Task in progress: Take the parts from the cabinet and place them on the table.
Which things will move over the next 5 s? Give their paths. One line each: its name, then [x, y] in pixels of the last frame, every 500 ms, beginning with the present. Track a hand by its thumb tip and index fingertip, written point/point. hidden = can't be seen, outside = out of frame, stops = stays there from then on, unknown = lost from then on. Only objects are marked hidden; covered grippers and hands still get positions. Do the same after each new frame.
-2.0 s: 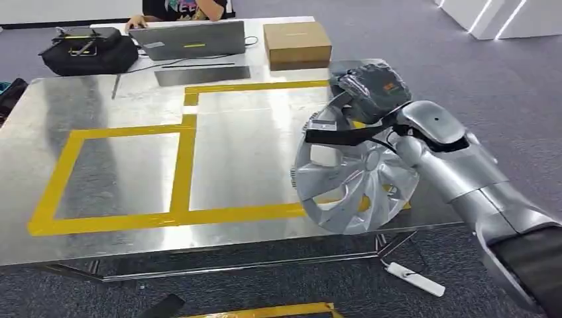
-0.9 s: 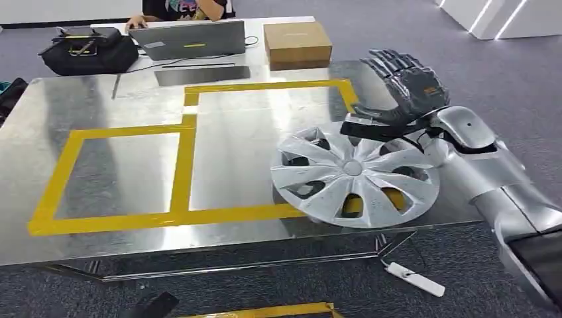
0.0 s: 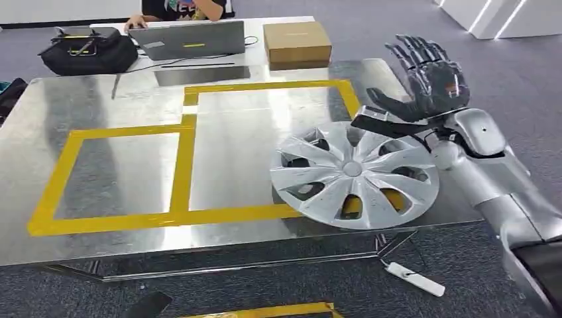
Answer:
silver hubcap: [354, 175] [354, 175] [358, 176] [361, 174] [358, 159] [355, 144] [347, 129] [319, 116] [281, 105] [246, 104] [197, 106]
right robot hand: [368, 90]/[385, 45] [431, 113]/[467, 35] outside outside outside outside outside outside outside outside outside
seated person's hand: [146, 26]/[136, 29] [146, 26]/[136, 29] [148, 26]/[139, 29] [150, 25]/[141, 28] [153, 22]/[144, 25] [156, 20]/[148, 23] [151, 18]/[142, 21] [111, 19]/[103, 23] [61, 23]/[53, 26] outside outside

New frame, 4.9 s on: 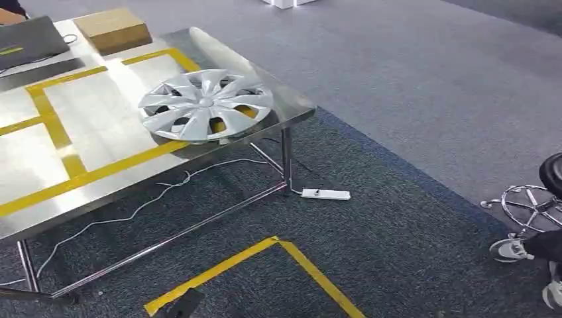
silver hubcap: [205, 105] [164, 111] [119, 119] [69, 134] [21, 151] [2, 174] hidden hidden hidden hidden hidden
left hand of standing person: outside [551, 134]/[550, 129] [501, 99]/[497, 96] [472, 89]/[468, 84] [455, 69]/[451, 65] [402, 46]/[400, 42] [352, 43]/[348, 40] [301, 41]/[297, 38] [249, 38]/[244, 36] [189, 41]/[184, 38] [144, 49]/[138, 46]
right hand of standing person: outside outside outside outside outside [534, 81]/[546, 90] [478, 67]/[490, 75] [422, 53]/[433, 61] [366, 40]/[376, 47] [308, 37]/[318, 44] [258, 37]/[269, 43]

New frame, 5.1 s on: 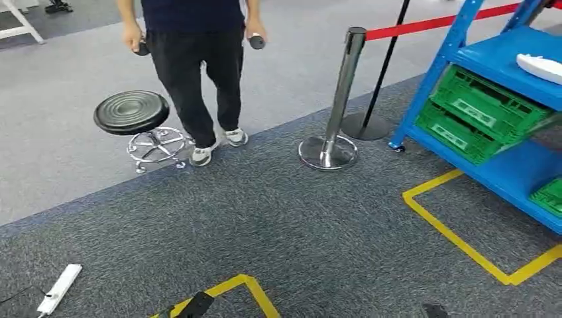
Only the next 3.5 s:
left hand of standing person: [136, 50]/[130, 47] [75, 68]/[67, 66] [16, 89]/[9, 87] outside outside outside outside outside
right hand of standing person: [249, 37]/[260, 43] [196, 43]/[209, 48] [148, 51]/[161, 54] [101, 62]/[114, 62] [33, 82]/[47, 81] outside outside outside

